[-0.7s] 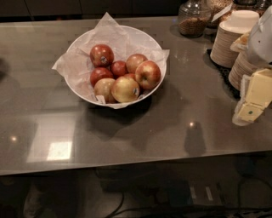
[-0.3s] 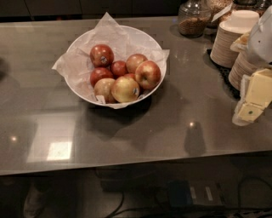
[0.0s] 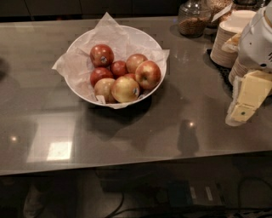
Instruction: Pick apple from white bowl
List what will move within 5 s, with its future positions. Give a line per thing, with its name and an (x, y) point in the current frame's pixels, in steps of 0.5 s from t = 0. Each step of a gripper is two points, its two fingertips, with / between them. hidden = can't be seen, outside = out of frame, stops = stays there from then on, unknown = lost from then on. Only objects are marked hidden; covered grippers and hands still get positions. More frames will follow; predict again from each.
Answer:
robot gripper: (229, 123)/(223, 49) (210, 118)/(204, 43) (196, 114)/(193, 40) (185, 111)/(185, 39) (172, 105)/(174, 47) (160, 97)/(163, 56) (152, 91)/(155, 58) (146, 88)/(150, 56) (143, 87)/(147, 56) (142, 86)/(145, 58) (142, 87)/(145, 62)

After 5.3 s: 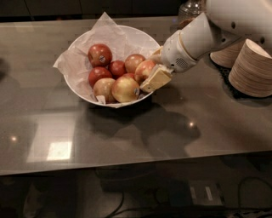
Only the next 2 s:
red and yellow apple: (147, 74) (147, 74) (148, 74) (154, 62) (159, 46)
robot gripper: (142, 88)/(146, 64) (142, 88)/(147, 64) (142, 87)/(147, 64) (148, 76)/(153, 52) (153, 62)/(159, 35)

